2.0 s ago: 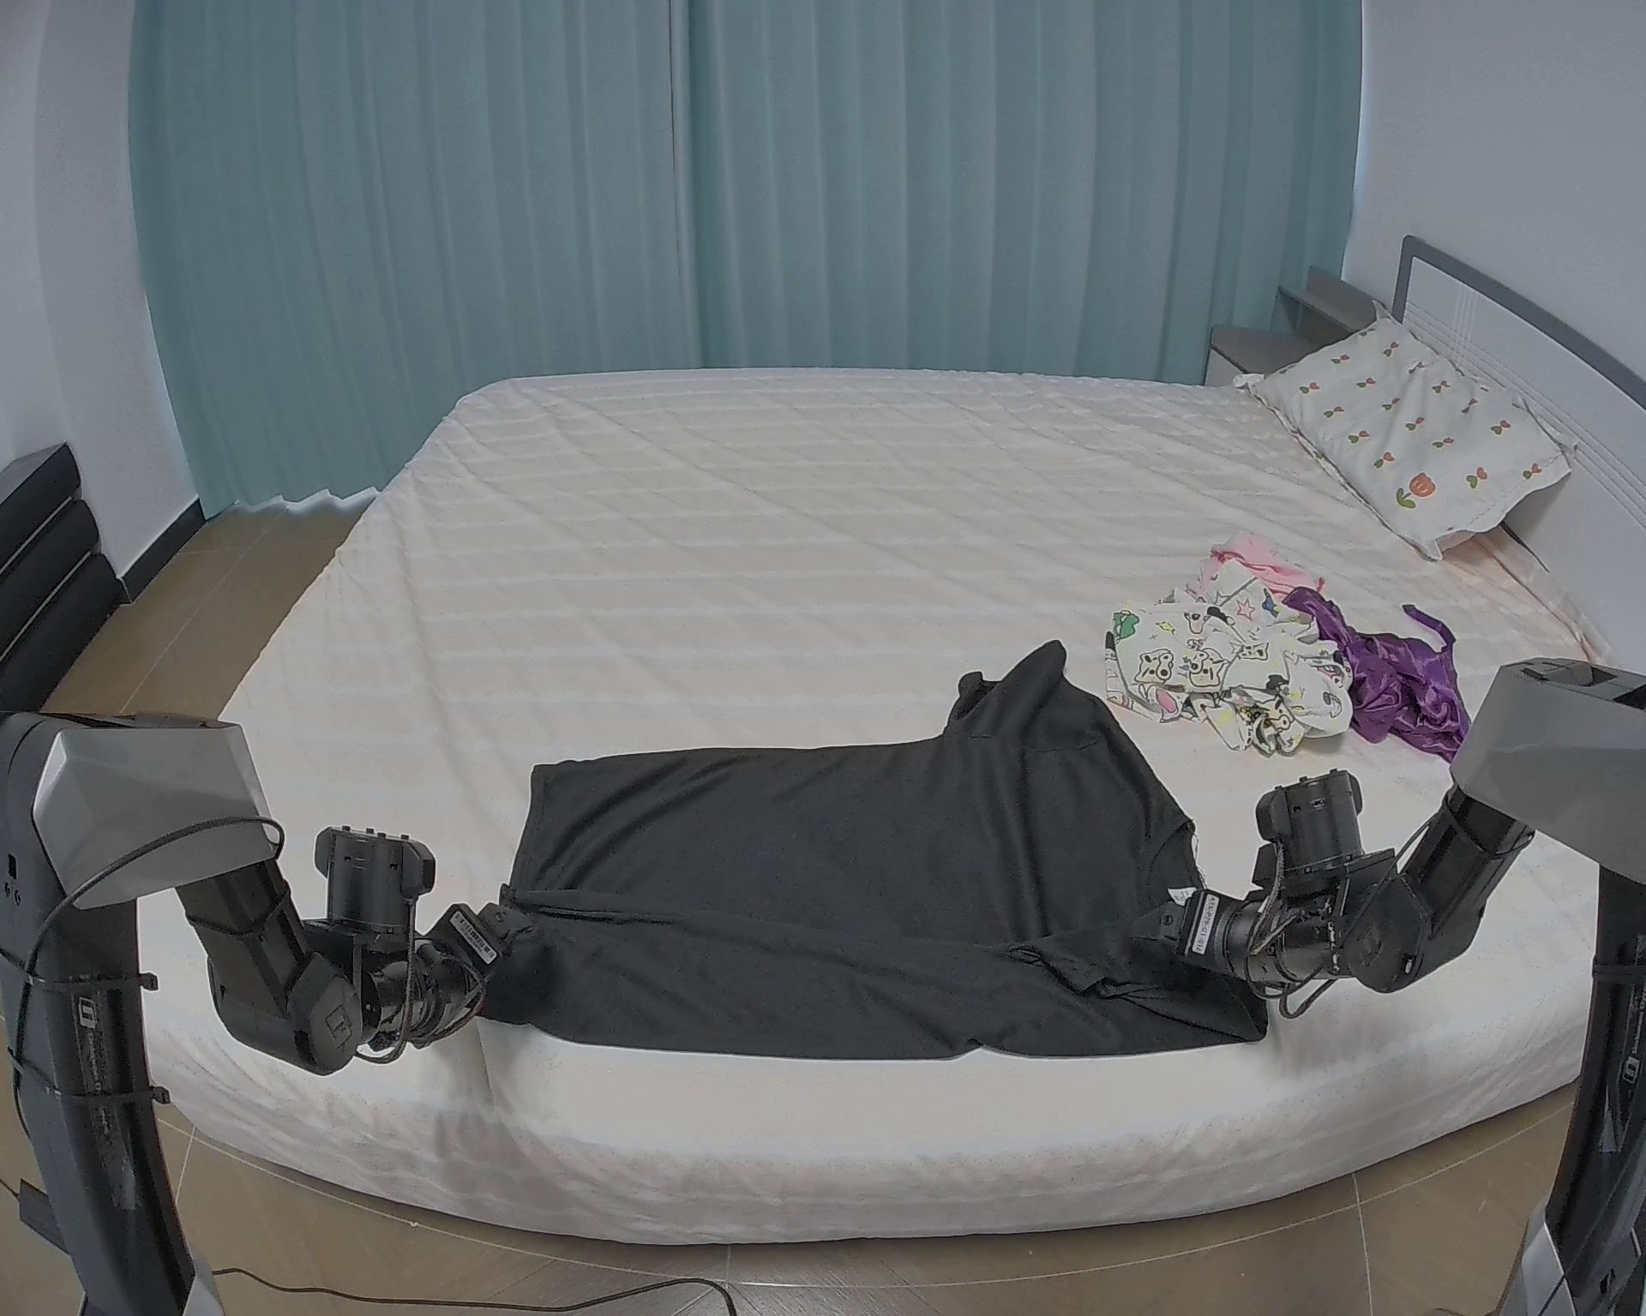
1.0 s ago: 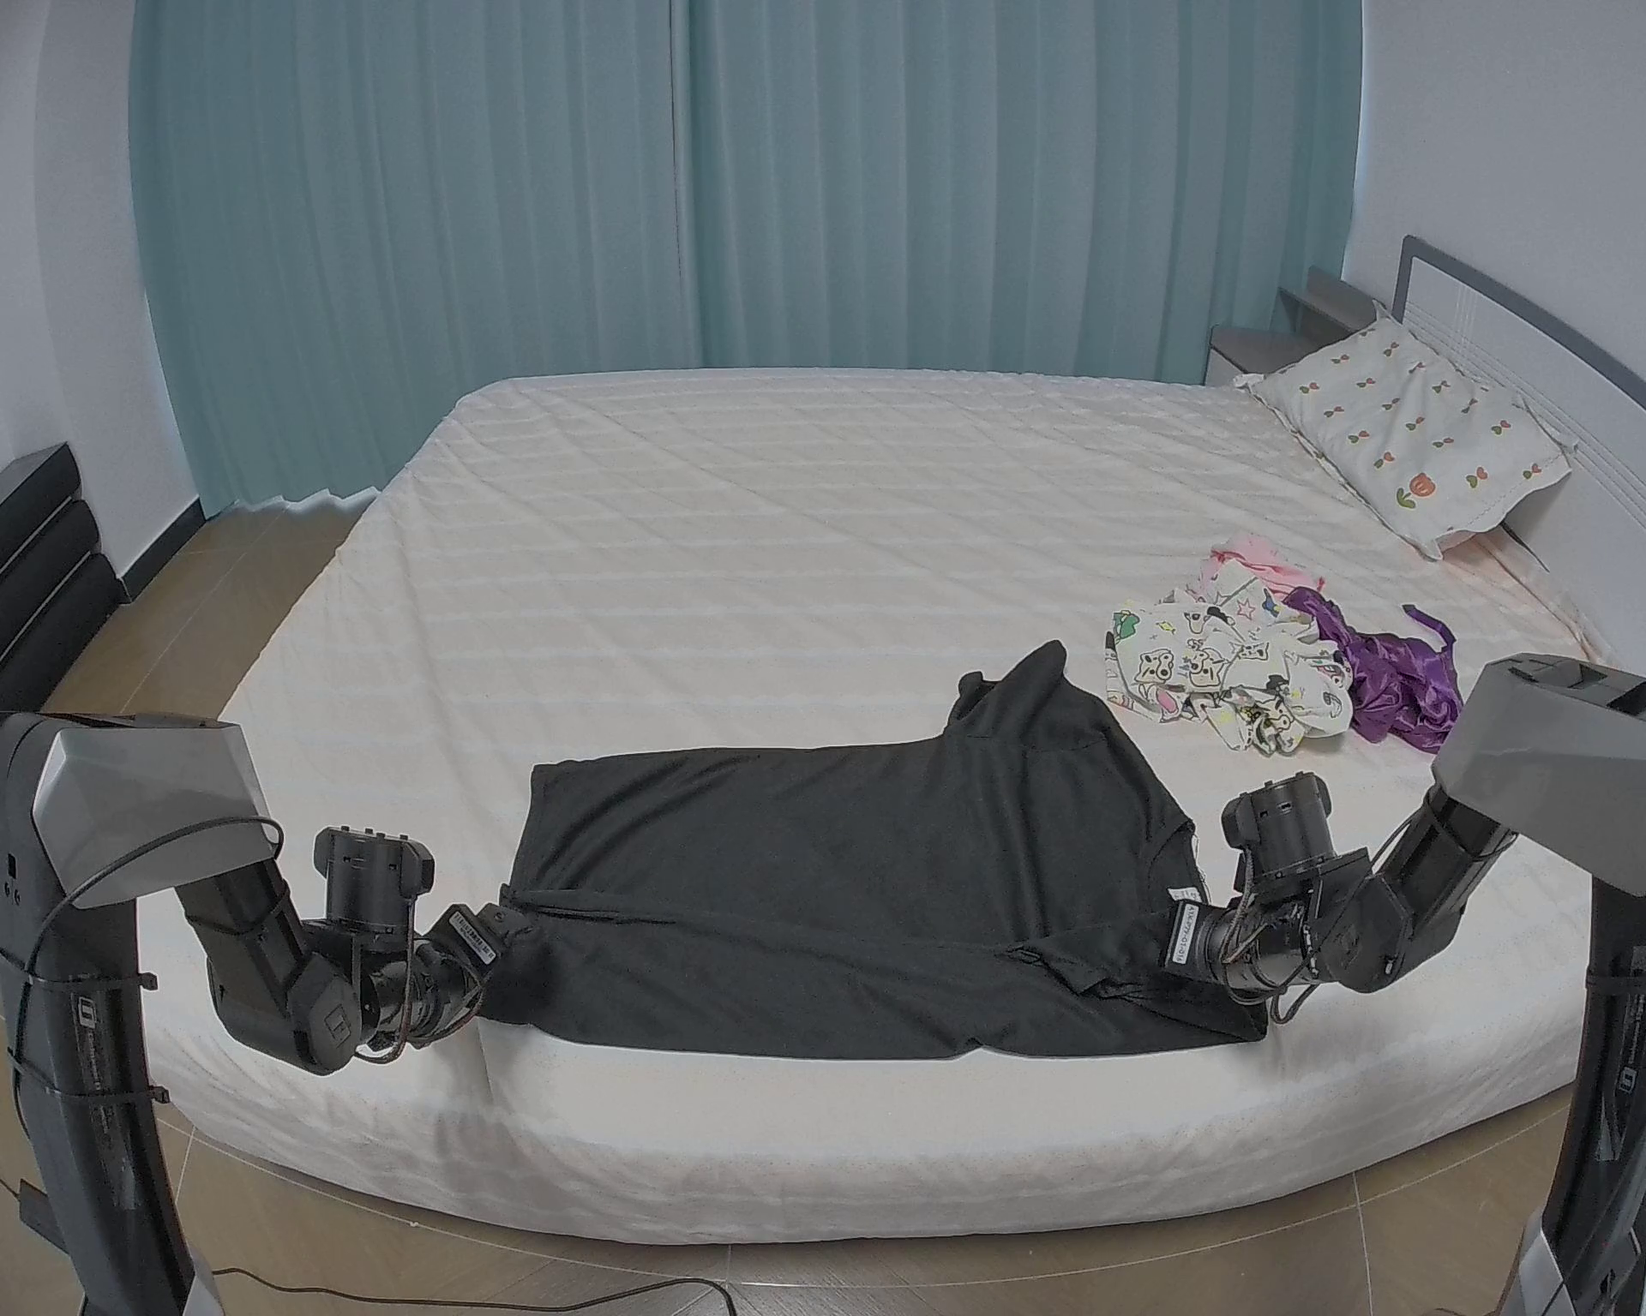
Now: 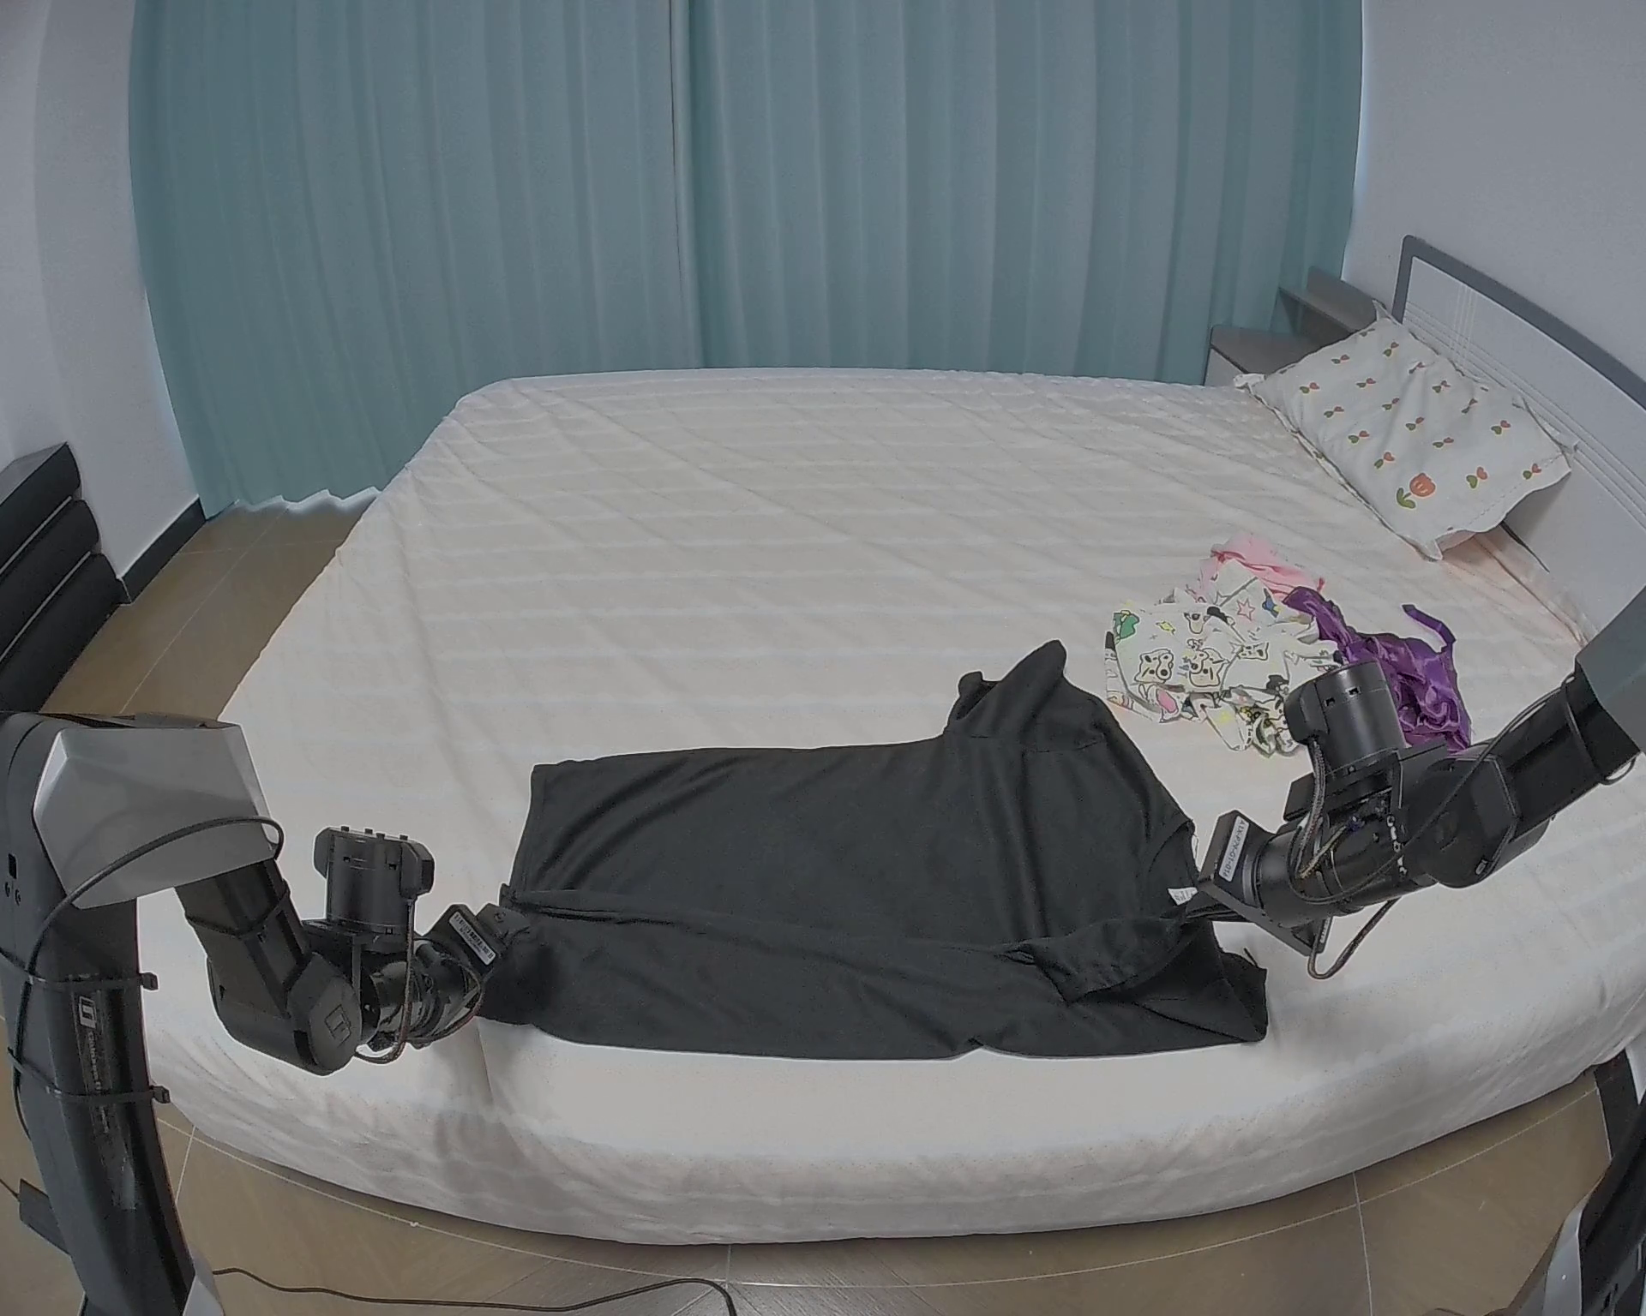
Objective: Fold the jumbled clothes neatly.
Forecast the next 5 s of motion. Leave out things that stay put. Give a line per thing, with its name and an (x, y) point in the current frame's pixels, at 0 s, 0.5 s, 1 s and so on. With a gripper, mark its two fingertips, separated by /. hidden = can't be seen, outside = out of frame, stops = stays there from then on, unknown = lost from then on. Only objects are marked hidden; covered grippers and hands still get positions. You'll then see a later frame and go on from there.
robot's left gripper: (454, 1001)/(523, 926) (454, 1001)/(523, 926) (454, 1001)/(523, 926) (454, 1001)/(523, 926) (454, 1001)/(523, 926) (454, 1001)/(523, 926) (454, 1001)/(523, 925) (454, 1000)/(522, 925) (453, 1004)/(522, 929) (489, 990)/(494, 987) (474, 1015)/(479, 1013)
robot's right gripper: (1193, 906)/(1198, 909) (1218, 941)/(1224, 944) (1203, 984)/(1261, 998) (1158, 943)/(1260, 966) (1134, 945)/(1231, 972) (1186, 965)/(1191, 967) (1208, 941)/(1213, 943) (1208, 919)/(1213, 922) (1183, 888)/(1264, 942) (1200, 892)/(1276, 952) (1208, 902)/(1281, 964)

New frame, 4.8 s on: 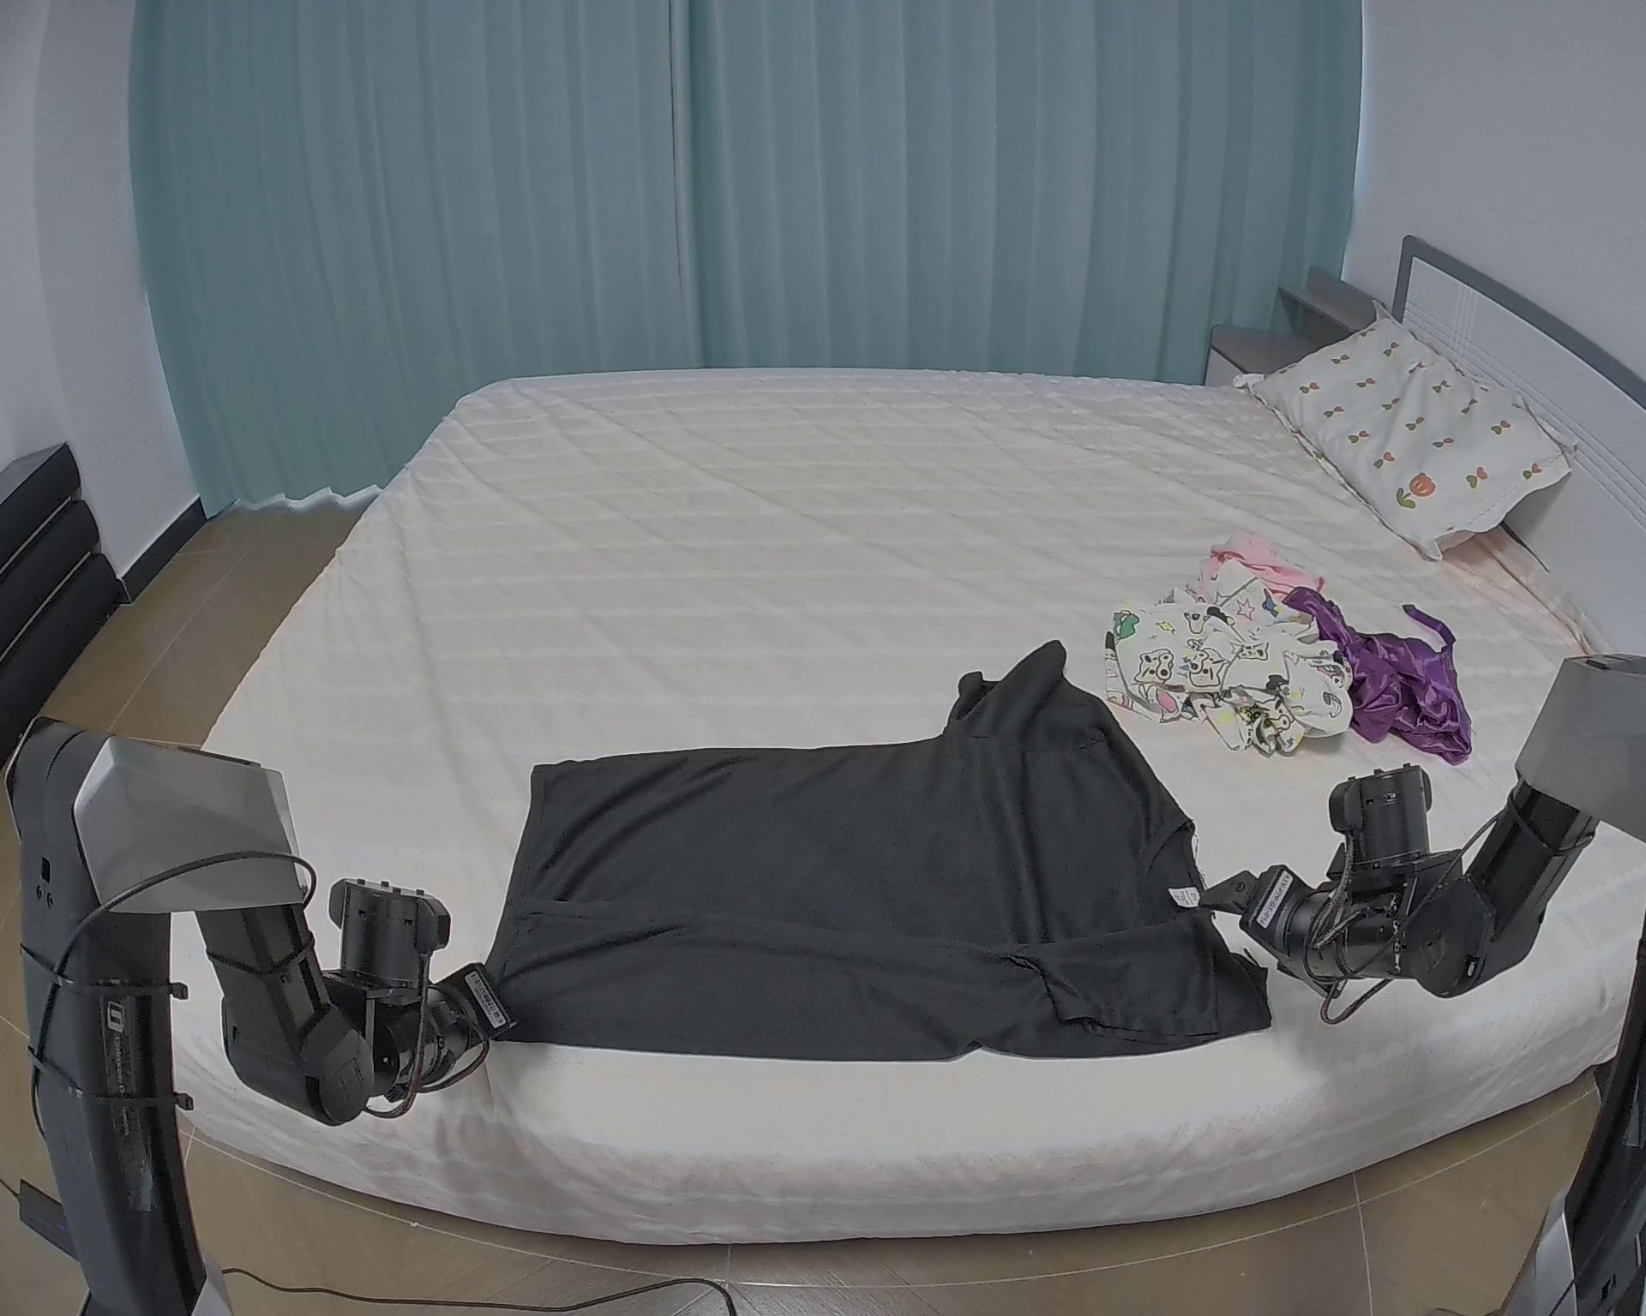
black T-shirt: (890, 889) (890, 889) (887, 894) (887, 962) (887, 1036) (887, 1072) stops
robot's left gripper: (476, 1010)/(481, 1007) (441, 1024)/(512, 981) (424, 970)/(497, 903) (418, 960)/(490, 890) (422, 959)/(492, 888) (427, 949)/(496, 877) (466, 894)/(541, 829) (486, 926)/(566, 876) (514, 919)/(529, 910) (499, 893)/(502, 889) (473, 893)/(477, 889)
robot's right gripper: (1206, 899)/(1280, 960) (1205, 897)/(1278, 959) (1196, 878)/(1269, 945) (1181, 877)/(1256, 945) (1179, 886)/(1254, 953) (1179, 886)/(1254, 953) (1172, 893)/(1248, 959) (1165, 909)/(1242, 972) (1160, 908)/(1238, 972) (1127, 846)/(1211, 893) (1093, 836)/(1177, 863)

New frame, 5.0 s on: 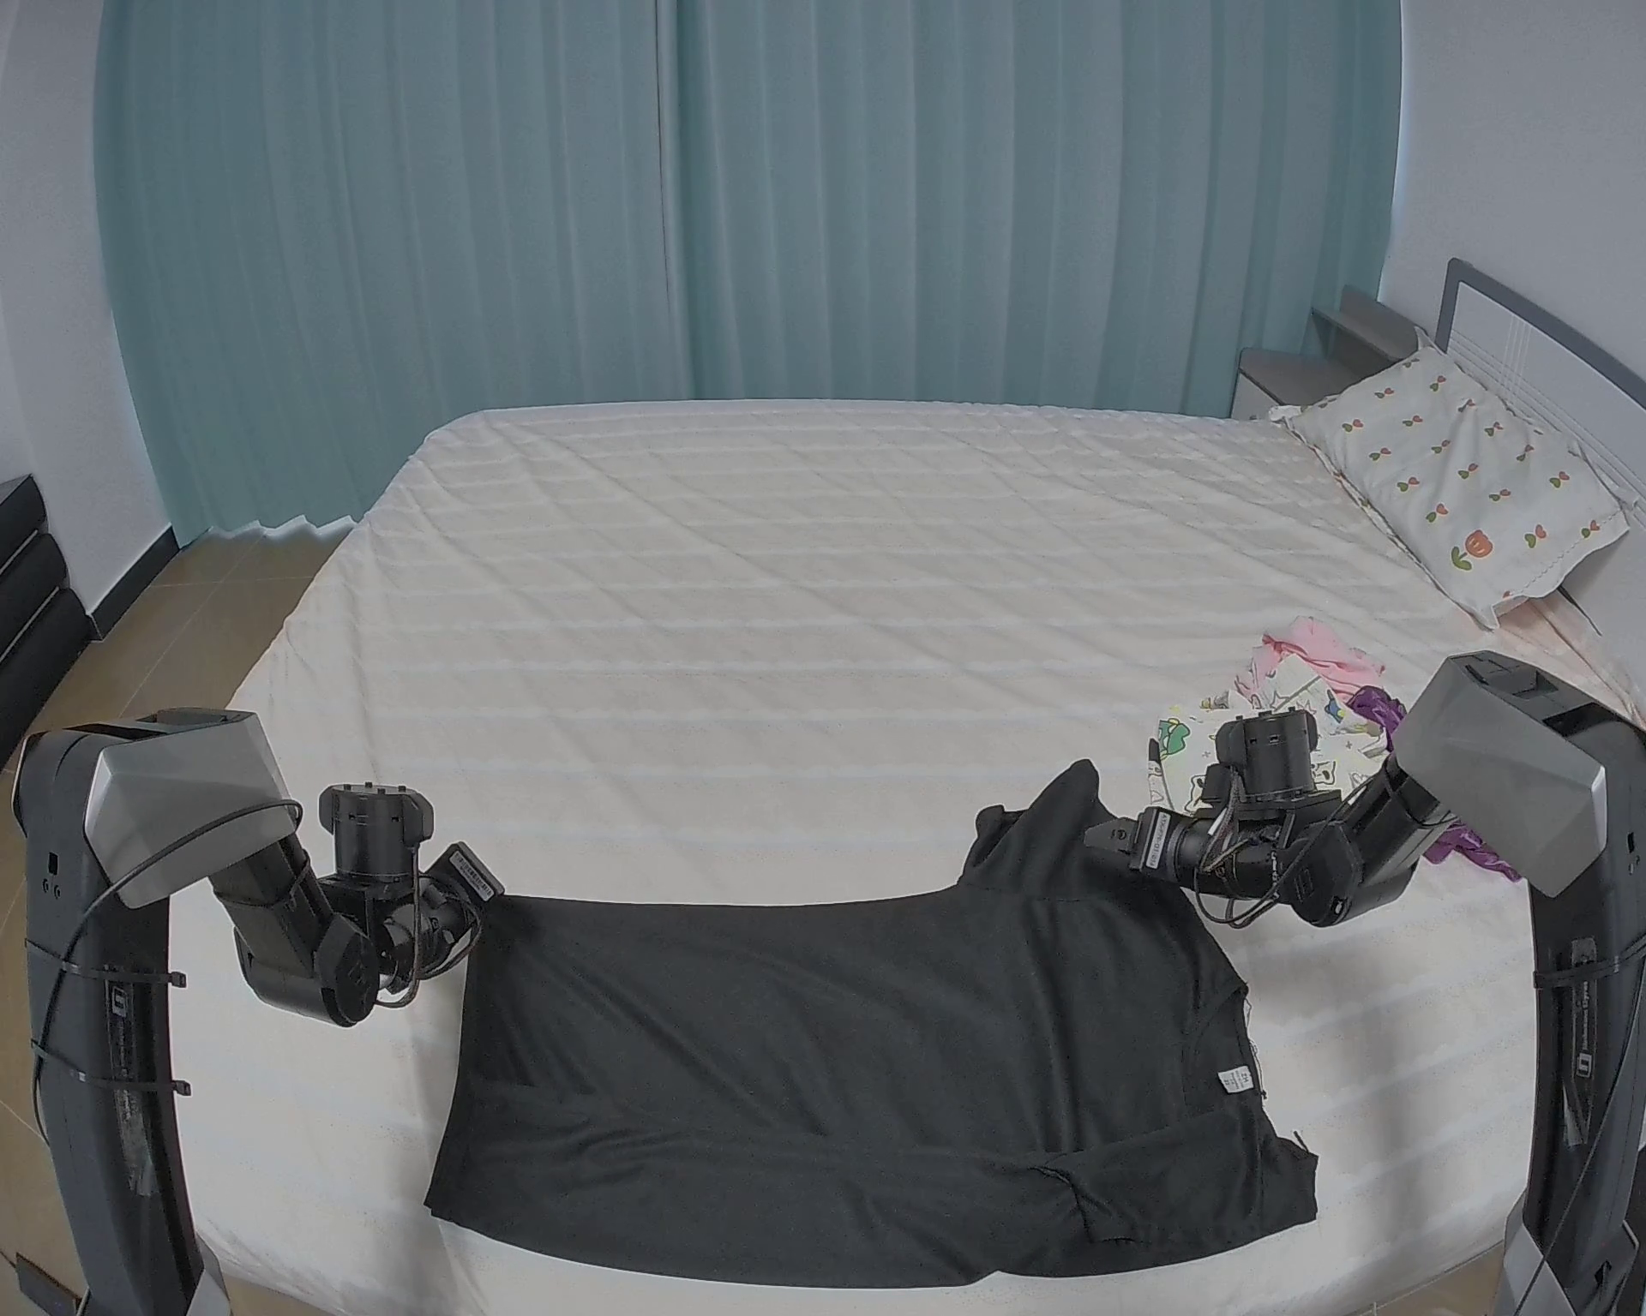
black T-shirt: (882, 1067) (882, 1065) (882, 1063) (881, 1058) (880, 1053) (879, 1057) (877, 1076) (877, 1108) (877, 1130) stops
robot's left gripper: (473, 893)/(477, 889) (475, 897)/(479, 893) (473, 895)/(477, 891) (458, 880)/(461, 875) (466, 853)/(470, 849) (463, 859)/(466, 855) (449, 867)/(453, 863) (437, 927)/(441, 924) (438, 1024)/(443, 1022) (397, 1073)/(492, 1060) (380, 1047)/(450, 990)
robot's right gripper: (1093, 836)/(1177, 863) (1096, 844)/(1141, 861) (1143, 849)/(1147, 851) (1181, 838)/(1185, 840) (1210, 830)/(1214, 833) (1228, 846)/(1231, 849) (1247, 891)/(1250, 893) (1253, 962)/(1258, 963) (1250, 1062)/(1255, 1062) (1217, 1083)/(1294, 1065) (1196, 1043)/(1264, 1060)

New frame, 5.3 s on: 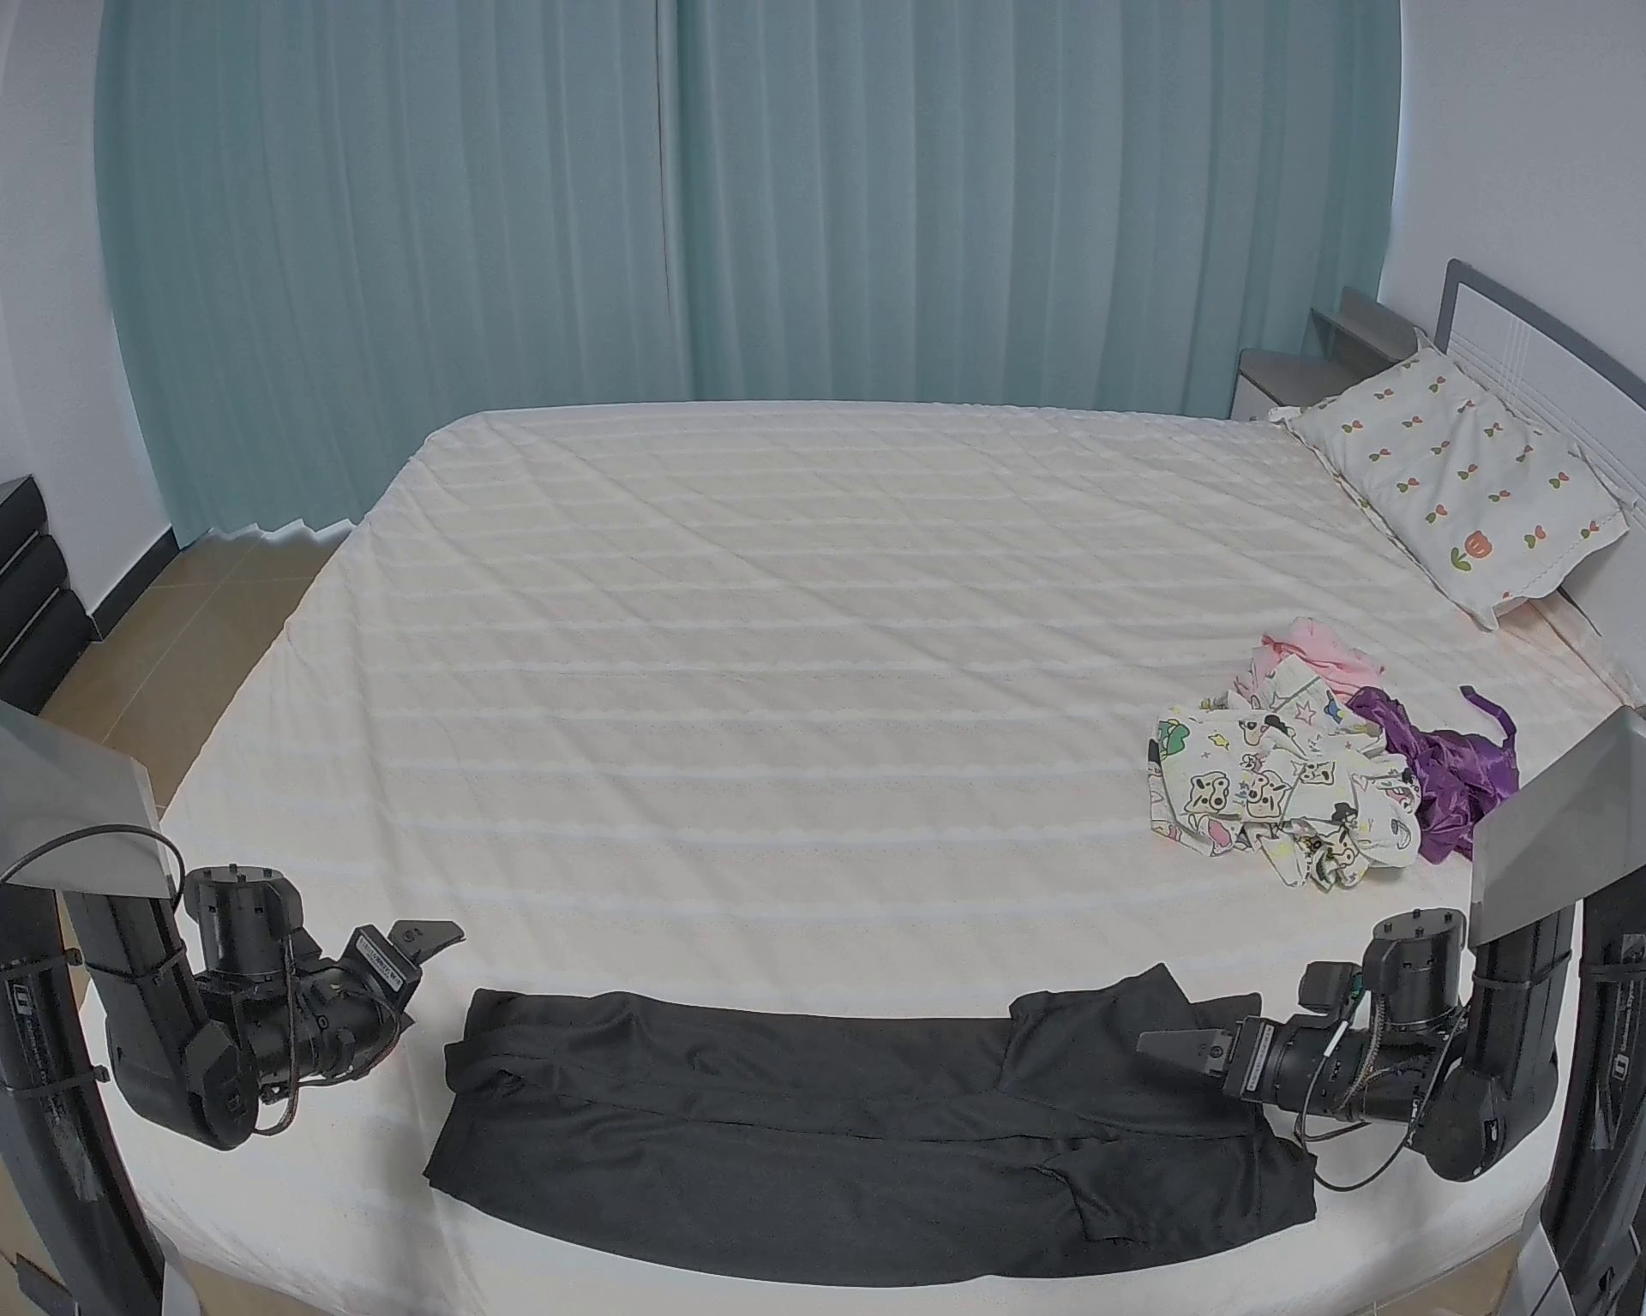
black T-shirt: (877, 1133) (877, 1133) (877, 1133) (877, 1136) (877, 1136) (876, 1121) (874, 1052) (872, 1025) stops
robot's left gripper: (404, 1017)/(454, 933) (416, 1027)/(468, 945) (418, 1031)/(470, 949) (418, 1031)/(470, 950) (419, 1035)/(472, 954) (422, 1055)/(481, 980) (418, 1076)/(486, 1009) (448, 1077)/(524, 1016) (454, 1085)/(532, 1028) (446, 1068)/(523, 1018) (459, 1087)/(464, 1084)
robot's right gripper: (1146, 1038)/(1216, 1057) (1147, 1042)/(1225, 1054) (1153, 1064)/(1216, 1067) (1201, 1111)/(1206, 1111) (1193, 1117)/(1246, 1114) (1195, 1055)/(1264, 1083) stops

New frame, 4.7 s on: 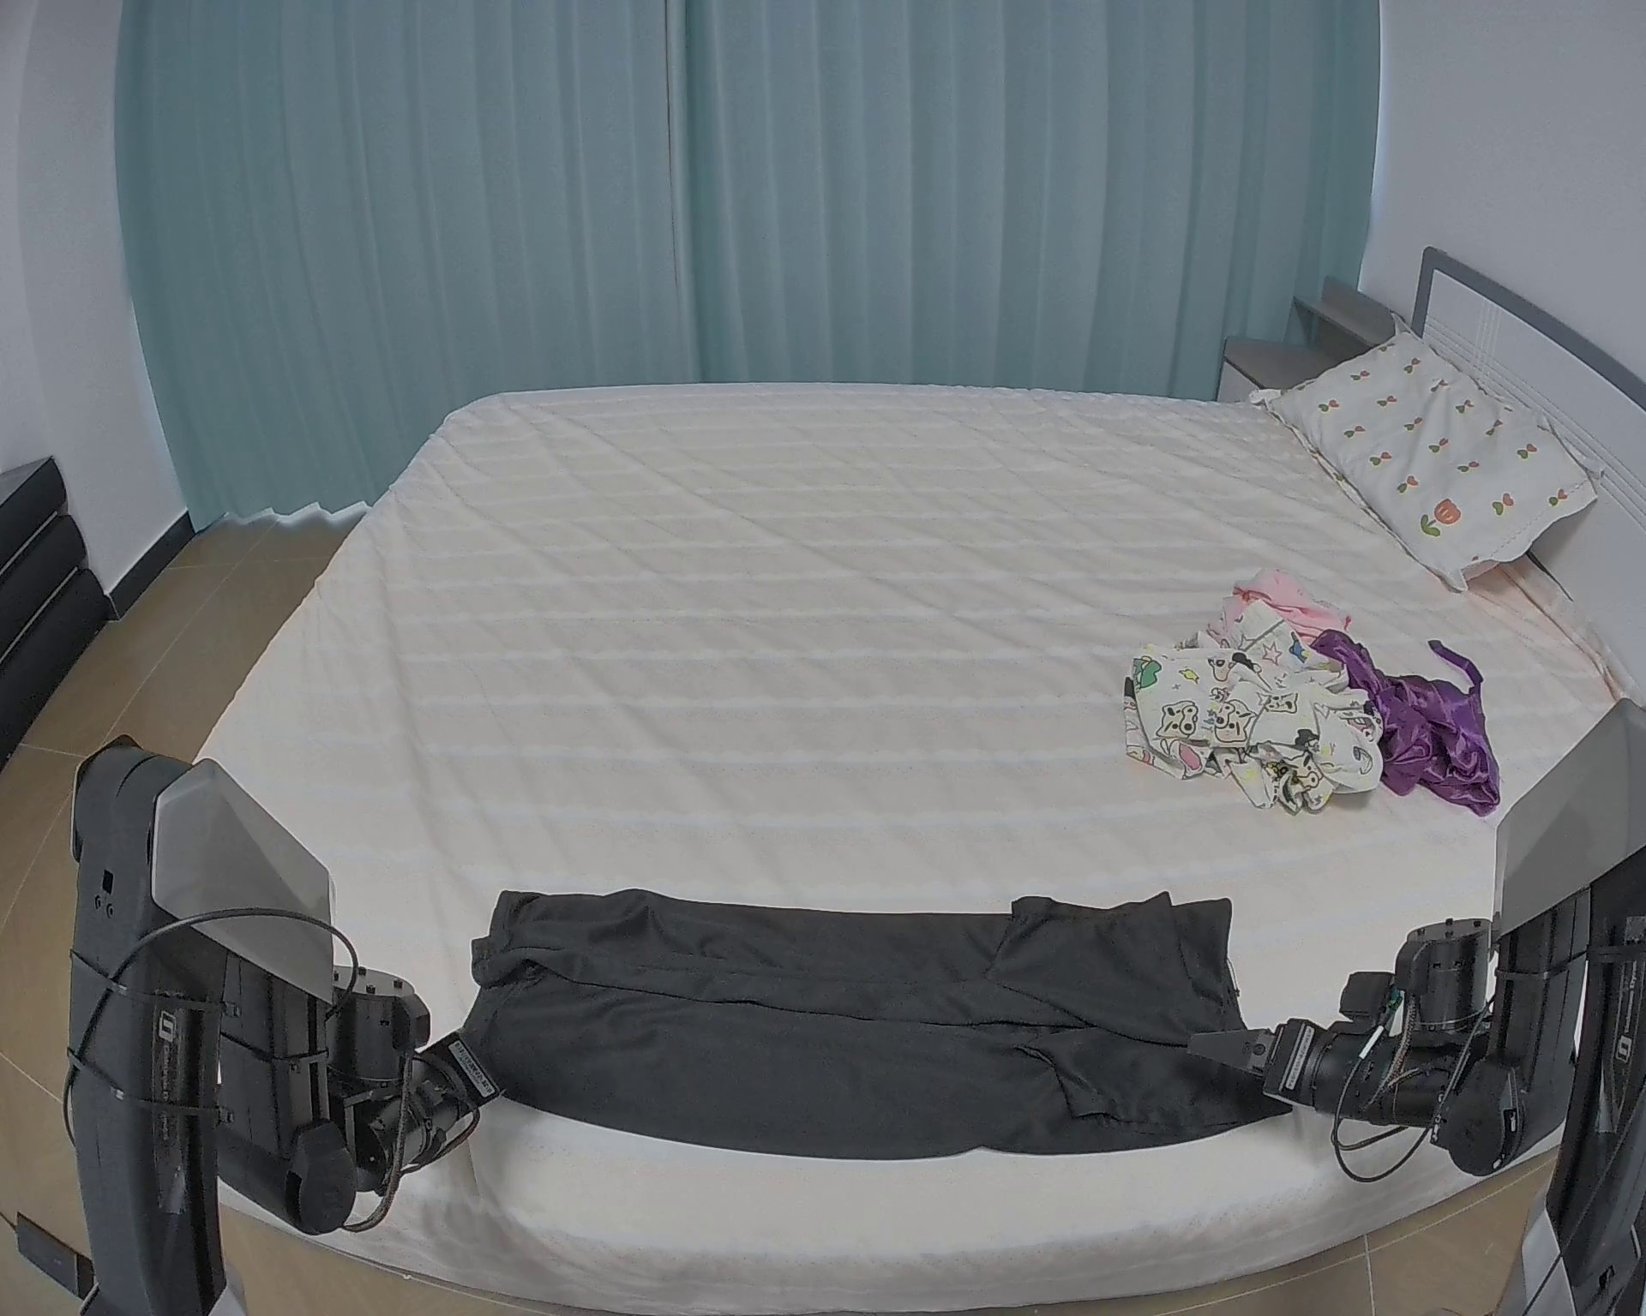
robot's left gripper: (459, 1068)/(481, 1055) (450, 1104)/(456, 1101) (438, 1127)/(448, 1123) (387, 1100)/(474, 1054) (421, 969)/(500, 911) (456, 923)/(527, 864) (465, 945)/(542, 893) (487, 926)/(492, 923) (464, 912)/(468, 908) (451, 892)/(454, 888) (452, 868)/(456, 864)

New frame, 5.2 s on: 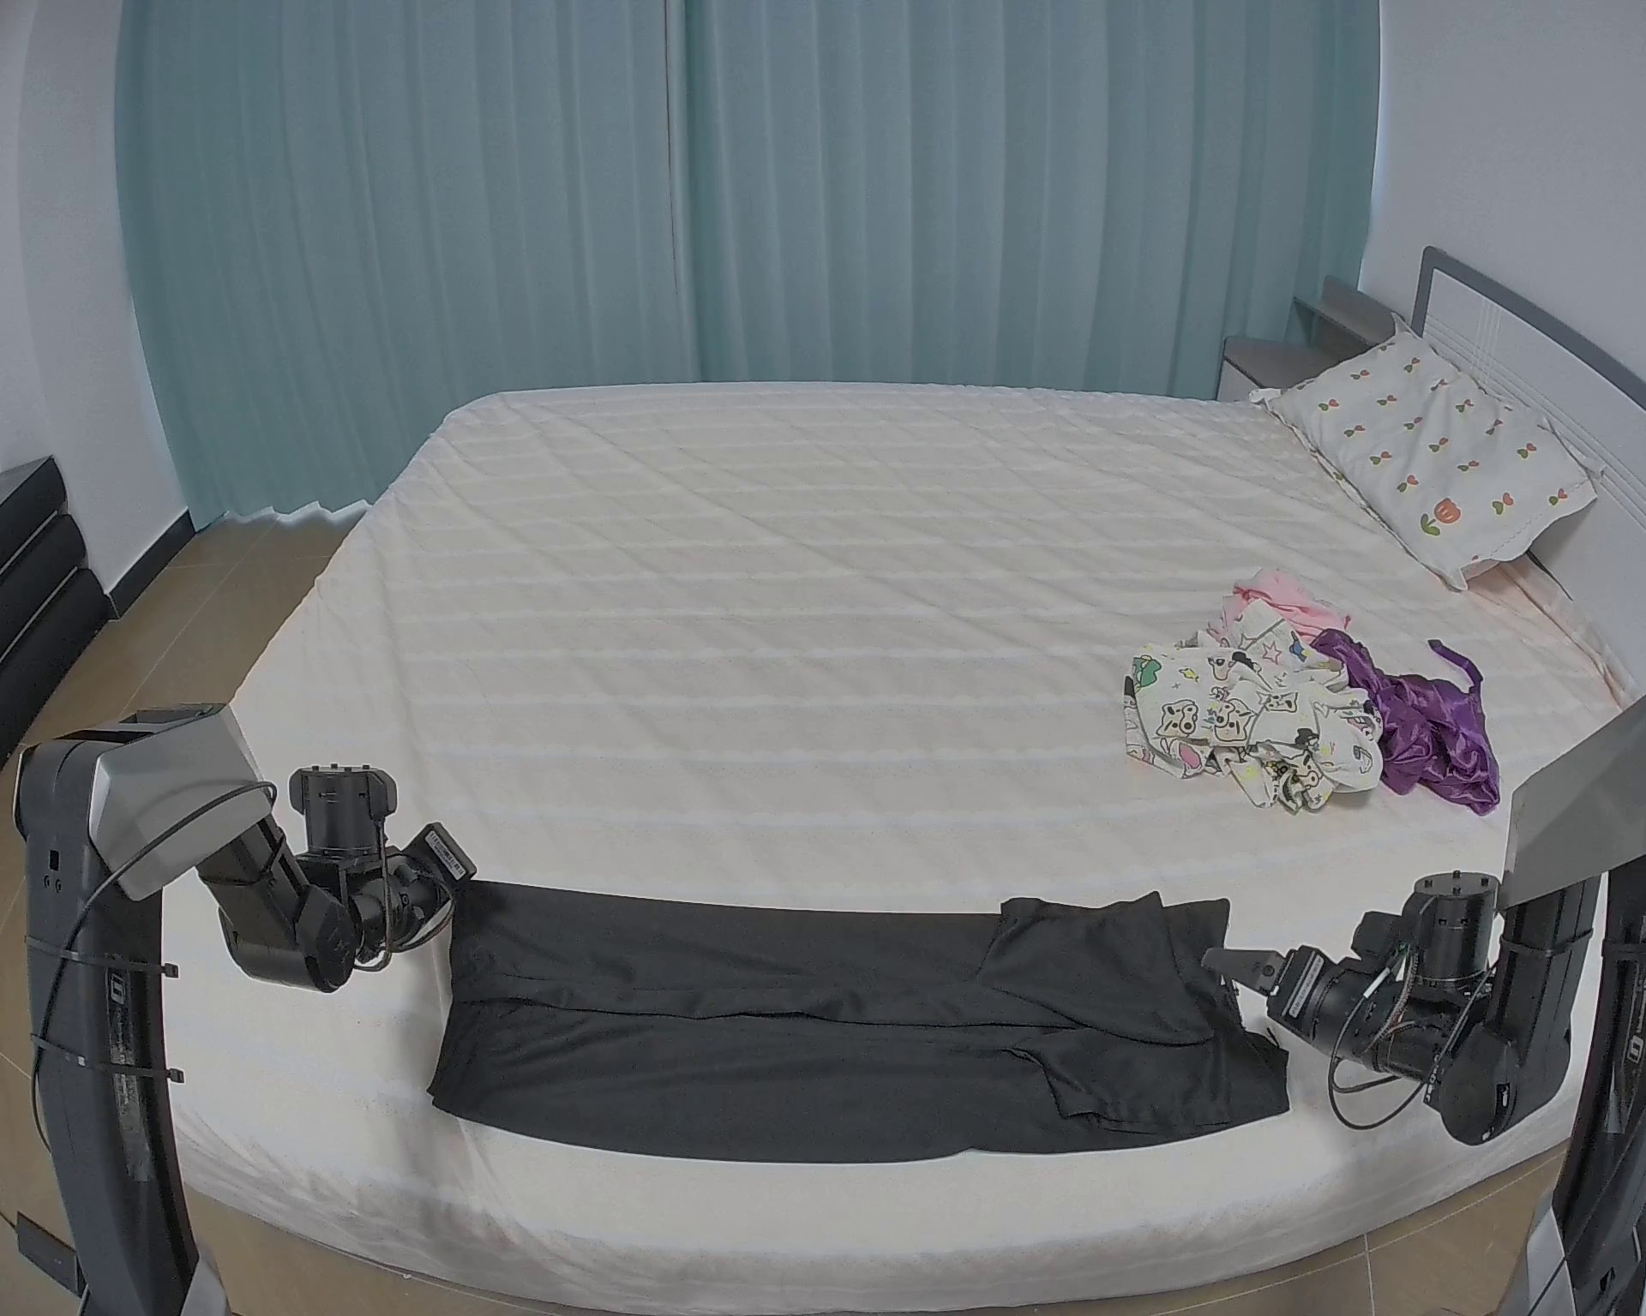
black T-shirt: (854, 1026) (854, 1026) (854, 1026) (856, 1024) (858, 1022) (859, 1020) (859, 1021) (859, 1018) (859, 1007) (859, 979) (859, 979)
robot's left gripper: (454, 872)/(457, 868) (456, 876)/(459, 873) (456, 877)/(459, 873) (455, 877)/(459, 874) (456, 877)/(459, 873) (456, 879)/(460, 876) (448, 891)/(473, 868) (421, 923)/(485, 858) (424, 1009)/(494, 942) (423, 1045)/(504, 992) (460, 1038)/(473, 1030)
robot's right gripper: (1209, 958)/(1270, 1001) (1188, 914)/(1253, 958) (1155, 879)/(1223, 922) (1204, 888)/(1208, 891) (1233, 882)/(1236, 884) (1246, 877)/(1250, 879) (1229, 881)/(1243, 891) (1215, 868)/(1281, 915) (1219, 951)/(1290, 997) stops

